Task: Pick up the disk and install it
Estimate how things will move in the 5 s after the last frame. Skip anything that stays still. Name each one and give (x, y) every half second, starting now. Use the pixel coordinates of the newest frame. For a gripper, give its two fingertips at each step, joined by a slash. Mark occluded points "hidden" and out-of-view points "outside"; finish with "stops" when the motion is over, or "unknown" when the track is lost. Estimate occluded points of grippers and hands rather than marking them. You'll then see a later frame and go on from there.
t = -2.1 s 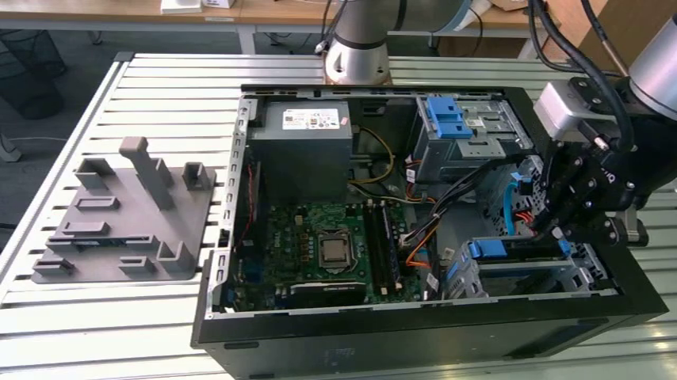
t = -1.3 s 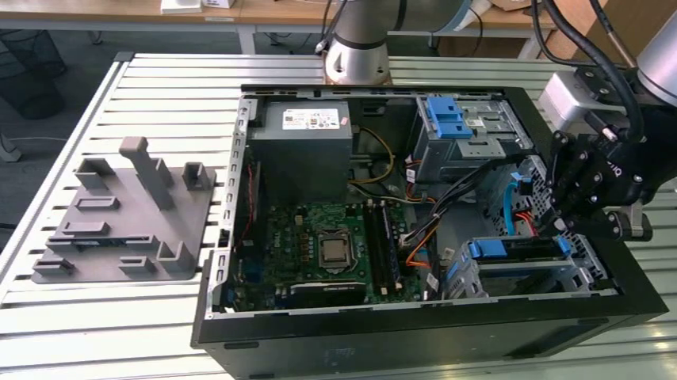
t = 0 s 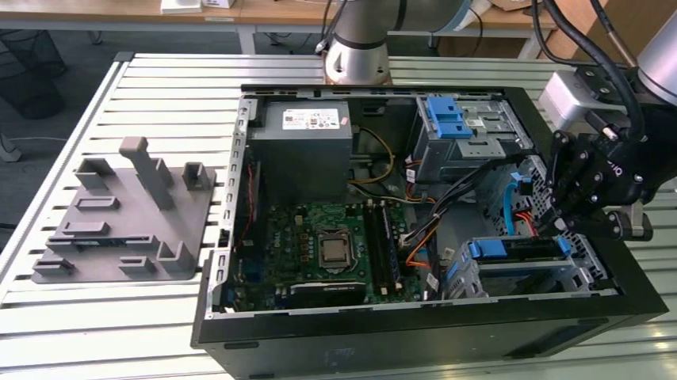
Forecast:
gripper: (546, 230)/(547, 231) (544, 231)/(544, 231) (539, 231)/(540, 232) (538, 230)/(538, 231) (545, 222)/(545, 223) (535, 222)/(536, 222) (535, 217)/(535, 218) (541, 206)/(541, 206) (544, 198)/(544, 199) (540, 192)/(541, 193) (536, 188)/(536, 188)

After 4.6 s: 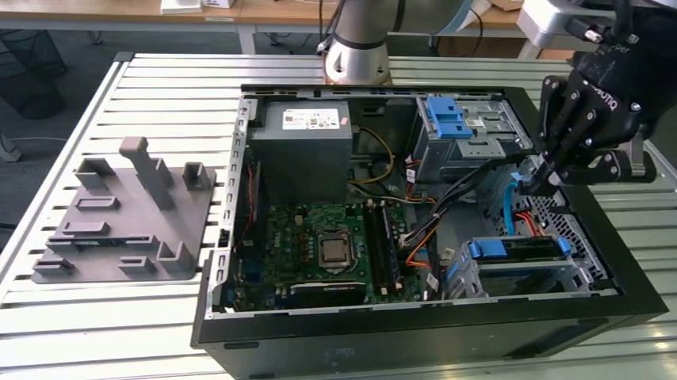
gripper: (540, 191)/(540, 192) (536, 187)/(536, 187) (532, 182)/(532, 183) (528, 178)/(529, 178) (525, 175)/(531, 185) (525, 178)/(531, 188) (524, 183)/(529, 192) (523, 185)/(528, 194) (525, 181)/(531, 190) (525, 178)/(530, 187) (522, 175)/(528, 184)

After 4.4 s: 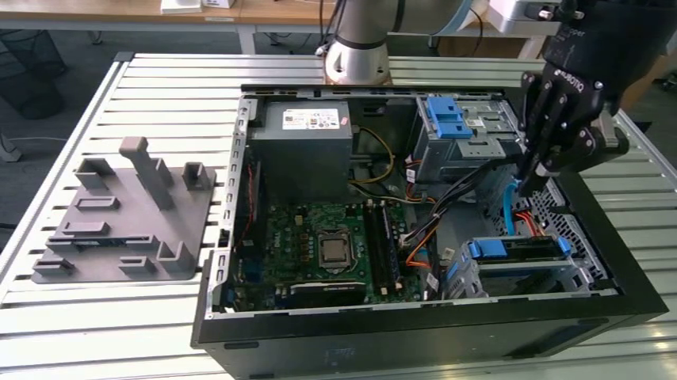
gripper: (525, 179)/(531, 188) (523, 175)/(528, 184) (523, 178)/(528, 186) (523, 183)/(529, 191) (525, 187)/(530, 196) (522, 193)/(528, 201) (522, 197)/(524, 201) (517, 192)/(519, 196) (518, 198)/(519, 202) (521, 211)/(523, 215) (521, 214)/(523, 219)

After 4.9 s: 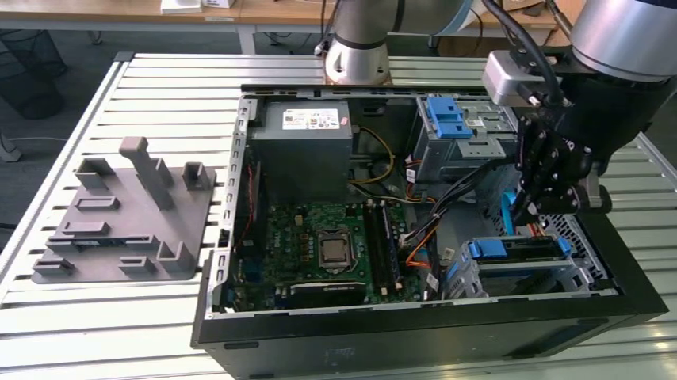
gripper: (521, 215)/(523, 219) (516, 207)/(518, 211) (516, 211)/(518, 216) (521, 225)/(522, 230) (524, 229)/(526, 234) (526, 231)/(528, 236) stops

